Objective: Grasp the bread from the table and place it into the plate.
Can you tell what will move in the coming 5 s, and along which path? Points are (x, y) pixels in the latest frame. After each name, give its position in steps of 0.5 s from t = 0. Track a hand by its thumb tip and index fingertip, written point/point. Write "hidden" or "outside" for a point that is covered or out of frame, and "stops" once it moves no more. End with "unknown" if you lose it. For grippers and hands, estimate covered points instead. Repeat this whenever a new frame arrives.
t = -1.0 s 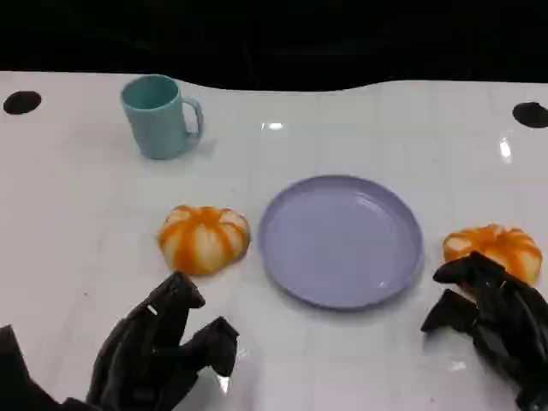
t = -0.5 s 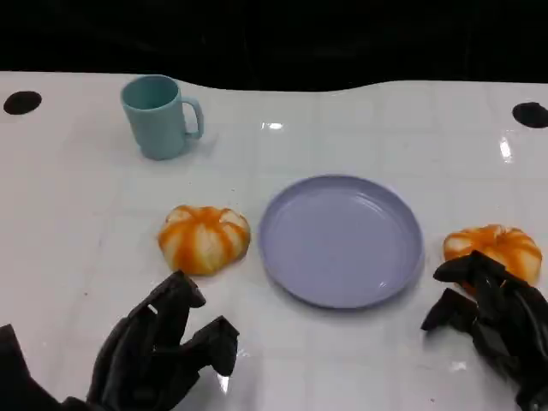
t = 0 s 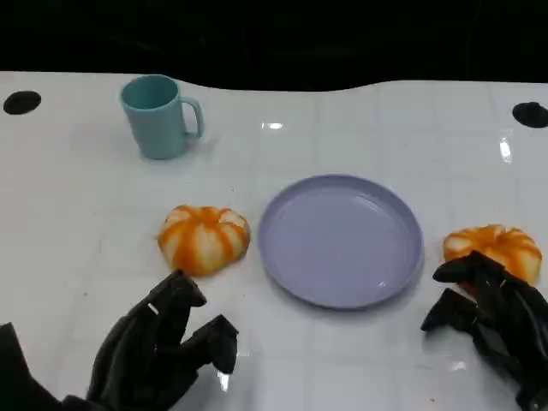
round orange-striped bread: (204, 240) (204, 240) (204, 240) (204, 240) (205, 240) (206, 240) (207, 240) (208, 239) (210, 226) (221, 184) (276, 173)
left black robot hand: (227, 371)/(205, 302) (247, 282)/(220, 225) (240, 268)/(224, 190) (225, 272)/(225, 166) (221, 271)/(223, 176) (219, 268)/(219, 195) (218, 265)/(217, 211) (218, 262)/(218, 215) (221, 249)/(220, 206) (233, 209)/(226, 167) (283, 203)/(283, 155)

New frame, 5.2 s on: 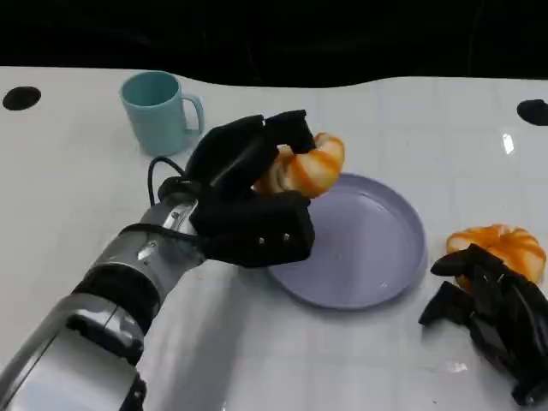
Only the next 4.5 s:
round orange-striped bread: (298, 169) (321, 192) (335, 216) (320, 250) stops
left black robot hand: (303, 200)/(307, 151) (318, 217)/(334, 171) (324, 233)/(354, 193) (324, 229)/(355, 168) (332, 205)/(354, 130) (288, 187)/(316, 123) (260, 277)/(231, 219) (234, 342)/(209, 272) (230, 354)/(207, 285) (227, 364)/(205, 295)

